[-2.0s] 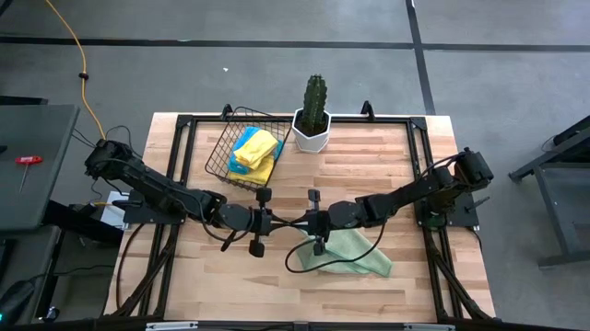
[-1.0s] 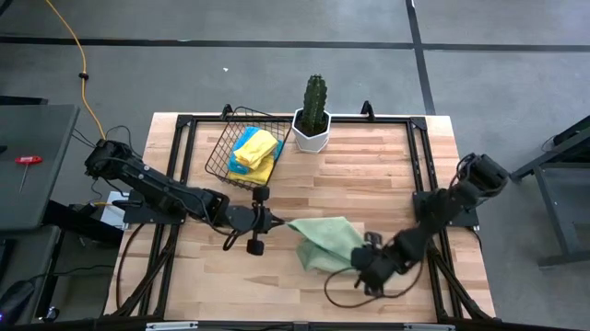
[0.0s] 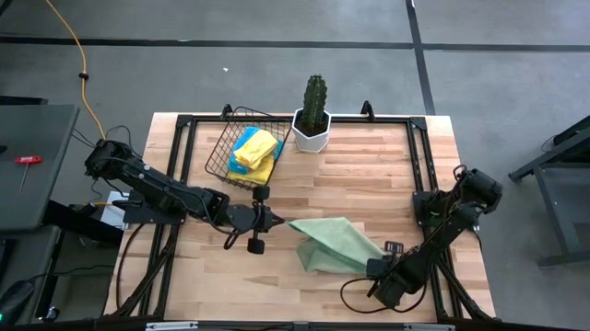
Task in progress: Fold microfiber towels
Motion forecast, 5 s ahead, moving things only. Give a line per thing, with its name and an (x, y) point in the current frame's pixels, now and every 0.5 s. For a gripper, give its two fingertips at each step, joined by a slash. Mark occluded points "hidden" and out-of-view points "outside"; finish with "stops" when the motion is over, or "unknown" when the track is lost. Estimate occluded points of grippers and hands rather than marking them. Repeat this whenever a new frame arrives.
green microfiber towel: (336, 247) (327, 244) (321, 234) (328, 196) (331, 188) (333, 224) (337, 238) (335, 210) (334, 166) (336, 174) (329, 213)
robot's left gripper: (284, 221)/(284, 221) (283, 219)/(283, 219) (272, 205)/(272, 205) (271, 155)/(271, 155) (274, 164)/(274, 164) (271, 239)/(271, 239) (275, 272)/(275, 272) (285, 190)/(285, 190) (288, 95)/(288, 95) (282, 171)/(282, 171) (265, 247)/(265, 247)
robot's right gripper: (384, 278)/(385, 268) (384, 266)/(384, 266) (367, 227)/(367, 227) (378, 172)/(378, 172) (384, 176)/(384, 176) (390, 238)/(390, 238) (385, 263)/(385, 263) (377, 212)/(377, 212) (398, 130)/(398, 130) (385, 190)/(385, 190) (382, 264)/(382, 264)

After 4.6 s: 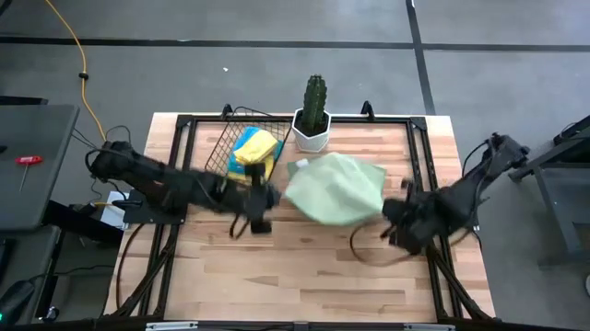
green microfiber towel: (336, 188) (327, 220) (322, 242) (319, 257) (316, 264) (314, 261) (313, 258) (313, 257) (313, 260) stops
robot's left gripper: (281, 190)/(281, 190) (259, 254)/(259, 254) (250, 283)/(250, 283) (256, 288)/(256, 288) (247, 310)/(247, 310) (248, 255)/(248, 255) (248, 241)/(248, 241) (250, 239)/(250, 239) (243, 274)/(243, 274) (239, 276)/(239, 276) (242, 253)/(242, 253)
robot's right gripper: (384, 208)/(384, 208) (382, 270)/(382, 270) (381, 297)/(381, 297) (377, 296)/(377, 296) (381, 302)/(381, 302) (378, 271)/(378, 271) (375, 249)/(375, 249) (375, 246)/(375, 246) (373, 272)/(373, 272) (373, 277)/(373, 277) (373, 263)/(373, 263)

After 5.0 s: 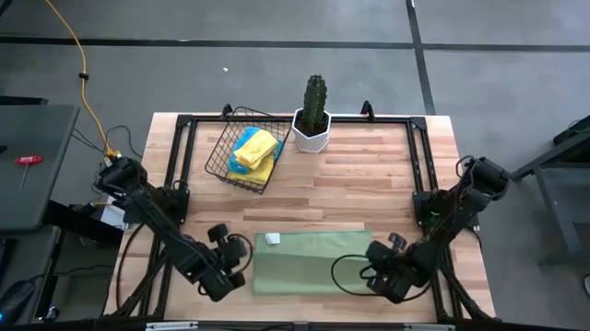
robot's left gripper: (242, 253)/(242, 253) (241, 249)/(241, 249) (241, 248)/(241, 248) (244, 244)/(244, 244) (245, 243)/(245, 243) (245, 243)/(245, 243) (245, 243)/(245, 243) (249, 240)/(249, 240) (253, 233)/(253, 233) (250, 233)/(250, 233) (248, 231)/(248, 231)
robot's right gripper: (373, 263)/(373, 263) (370, 261)/(370, 261) (367, 256)/(368, 255) (370, 247)/(374, 241) (366, 244)/(370, 237) (361, 249)/(364, 242) (365, 245)/(365, 244) (371, 241)/(371, 241) (370, 237)/(370, 237) stops

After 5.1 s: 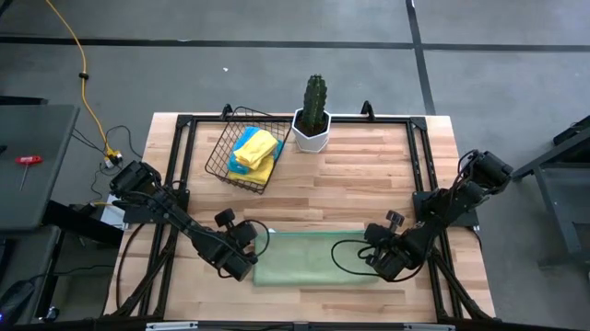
robot's left gripper: (248, 231)/(248, 231) (247, 230)/(248, 232) (246, 229)/(248, 238) (261, 276)/(259, 286) (261, 277)/(258, 287) (261, 277)/(258, 287) (260, 282)/(257, 292) (261, 282)/(258, 292) (259, 283)/(256, 293) (260, 281)/(257, 291) (256, 280)/(256, 281)
robot's right gripper: (370, 235)/(370, 235) (369, 236)/(370, 235) (371, 240)/(375, 230) (365, 251)/(369, 240) (365, 251)/(369, 240) (361, 253)/(364, 242) (360, 258)/(362, 246) (357, 267)/(358, 255) (362, 288)/(361, 276) (371, 289)/(371, 277) (370, 279)/(370, 278)

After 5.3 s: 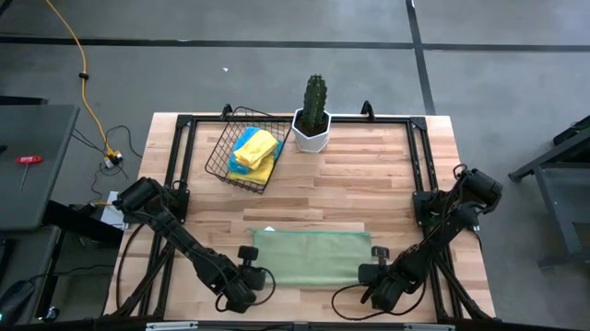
green microfiber towel: (313, 258) (305, 264) (306, 256) (306, 251) (306, 249) stops
robot's left gripper: (252, 281)/(251, 281) (242, 279)/(242, 279) (248, 245)/(248, 245) (250, 234)/(250, 234) (251, 231)/(251, 232) (247, 227)/(248, 232) (250, 220)/(251, 232) (265, 230)/(265, 243) (283, 209)/(282, 223) (275, 203)/(275, 217) (263, 184)/(268, 197)
robot's right gripper: (368, 281)/(368, 281) (362, 294)/(362, 294) (362, 269)/(362, 269) (360, 260)/(360, 260) (361, 251)/(361, 251) (358, 250)/(360, 246) (358, 246)/(363, 234) (355, 242)/(361, 229) (366, 259)/(376, 255) (353, 257)/(364, 255) (357, 254)/(363, 253)

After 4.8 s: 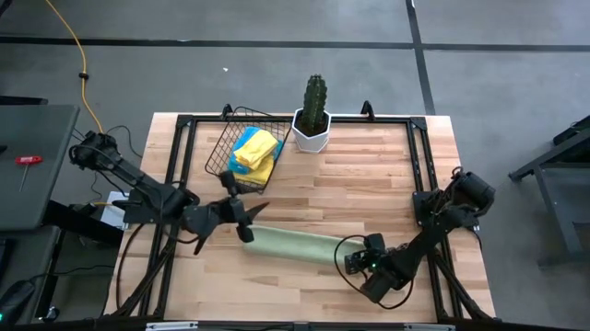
green microfiber towel: (304, 246) (318, 247) (336, 248) (336, 248) (329, 245) (318, 241) (310, 241) stops
robot's left gripper: (266, 189)/(270, 202) (280, 205)/(280, 219) (281, 208)/(278, 217) (264, 240)/(264, 240) (278, 247)/(278, 247) (279, 248)/(279, 248) (280, 247)/(280, 247) (280, 246)/(280, 246) (281, 246)/(281, 246) (281, 245)/(281, 245) (269, 233)/(269, 233)
robot's right gripper: (350, 255)/(361, 254) (372, 249)/(373, 249) (390, 255)/(391, 255) (388, 253)/(388, 253) (371, 252)/(371, 252) (332, 239)/(332, 239) (304, 233)/(304, 233) (293, 243)/(293, 243) (291, 240)/(292, 238) (293, 249)/(299, 238) (314, 248)/(322, 235)

